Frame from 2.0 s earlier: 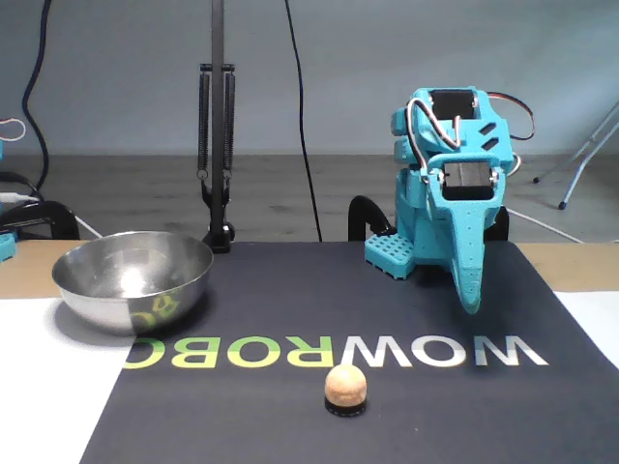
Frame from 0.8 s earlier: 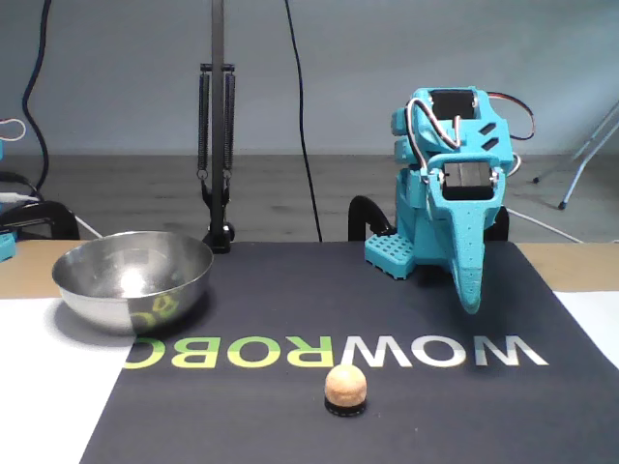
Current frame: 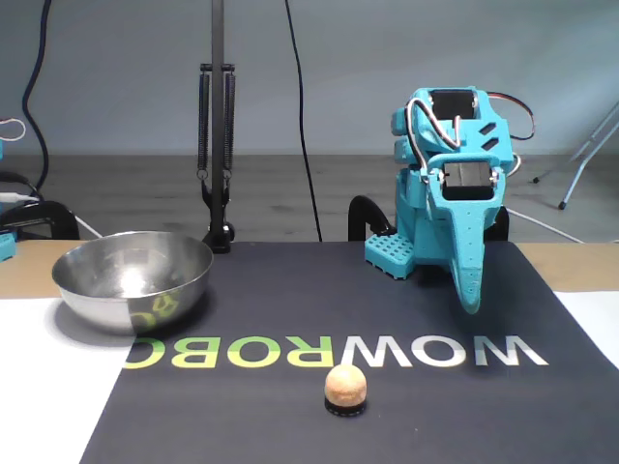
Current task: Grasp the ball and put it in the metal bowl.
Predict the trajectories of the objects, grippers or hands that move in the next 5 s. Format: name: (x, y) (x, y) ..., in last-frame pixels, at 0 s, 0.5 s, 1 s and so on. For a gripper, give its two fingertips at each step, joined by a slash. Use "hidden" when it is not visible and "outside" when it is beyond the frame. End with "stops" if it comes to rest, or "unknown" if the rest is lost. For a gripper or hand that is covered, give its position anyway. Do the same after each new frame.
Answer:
gripper: (470, 305)/(470, 305) (470, 305)/(470, 305) (470, 305)/(470, 305) (470, 305)/(470, 305) (472, 304)/(472, 304) (472, 241)/(472, 241) (462, 210)/(462, 210) (454, 269)/(454, 269) (422, 280)/(422, 280) (391, 299)/(391, 299) (376, 319)/(376, 319)

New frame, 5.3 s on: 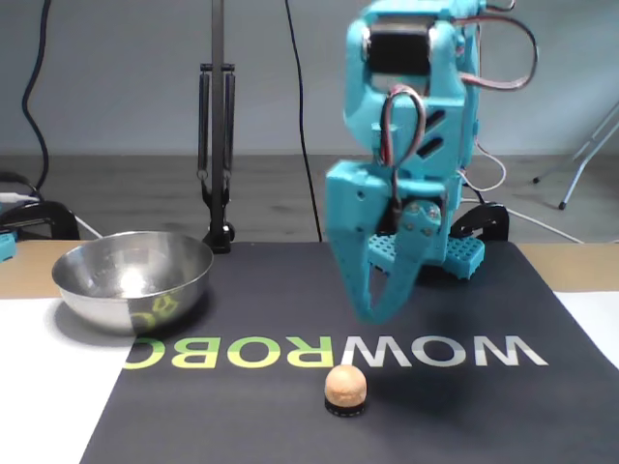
gripper: (370, 322)/(370, 322) (357, 334)/(357, 334) (346, 335)/(383, 343) (337, 333)/(373, 342) (336, 333)/(374, 342) (334, 333)/(388, 346) (329, 331)/(398, 347) (326, 349)/(395, 365) (327, 362)/(396, 378) (326, 375)/(396, 392) (329, 381)/(400, 398)

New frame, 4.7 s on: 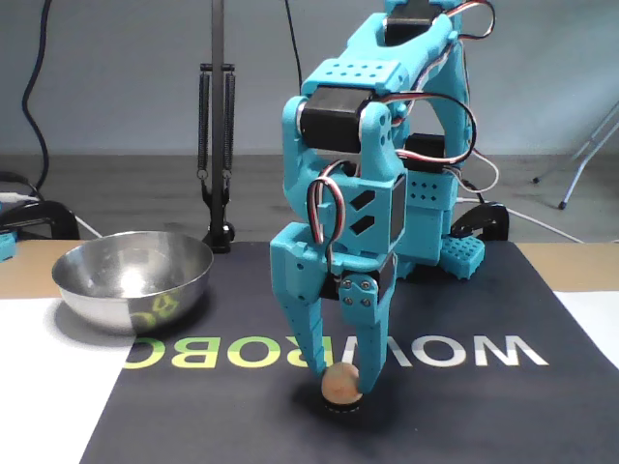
tan ball with black base: (341, 387) (342, 388) (342, 388) (342, 385) (340, 357) (334, 295) (327, 268) (315, 264) (290, 255) (255, 242) (231, 239)
gripper: (326, 379)/(397, 396) (329, 384)/(400, 401) (329, 385)/(399, 402) (331, 386)/(391, 400) (317, 361)/(377, 376) (324, 280)/(381, 293) (316, 263)/(355, 285) (310, 260)/(338, 284) (292, 254)/(312, 278) (255, 239)/(259, 261) (233, 226)/(227, 246)

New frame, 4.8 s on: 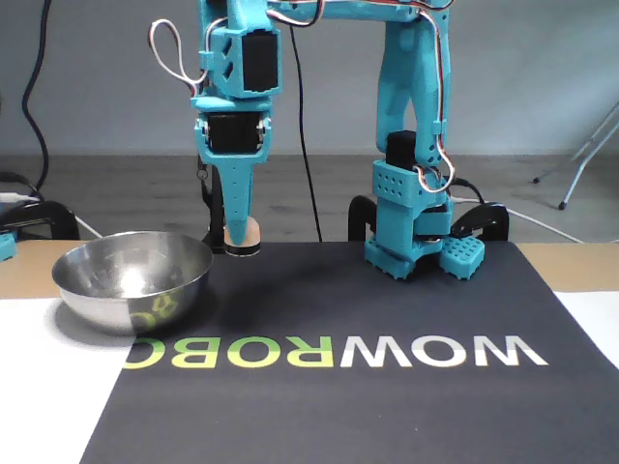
tan ball with black base: (242, 236) (214, 244) (182, 237) (163, 242) (143, 255) (138, 259) (136, 267) (132, 286) (126, 294) stops
gripper: (243, 231)/(240, 252) (215, 239)/(193, 260) (185, 233)/(139, 245) (176, 237)/(125, 245) (151, 252)/(97, 258) (150, 256)/(97, 263) (150, 255)/(78, 264) (150, 255)/(75, 264) (150, 256)/(130, 259) (150, 254)/(148, 254) (166, 254)/(166, 254)

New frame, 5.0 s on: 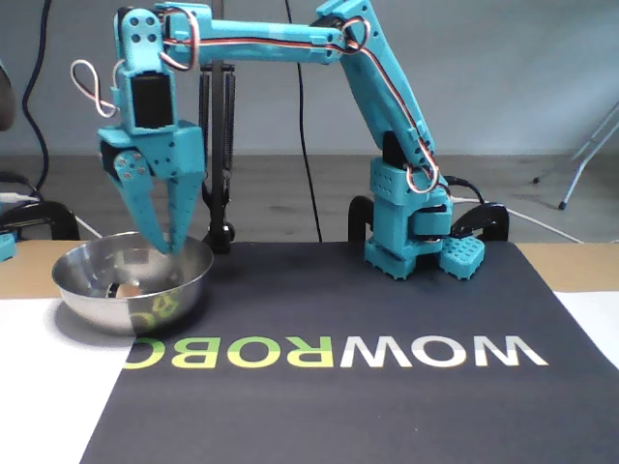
gripper: (166, 254)/(166, 254) (201, 252)/(201, 252) (303, 264)/(303, 264) (400, 266)/(400, 266) (467, 272)/(467, 272) (497, 292)/(497, 292) (501, 277)/(501, 277) (497, 272)/(497, 272) (494, 282)/(494, 282) (485, 300)/(485, 300) (485, 300)/(485, 300)

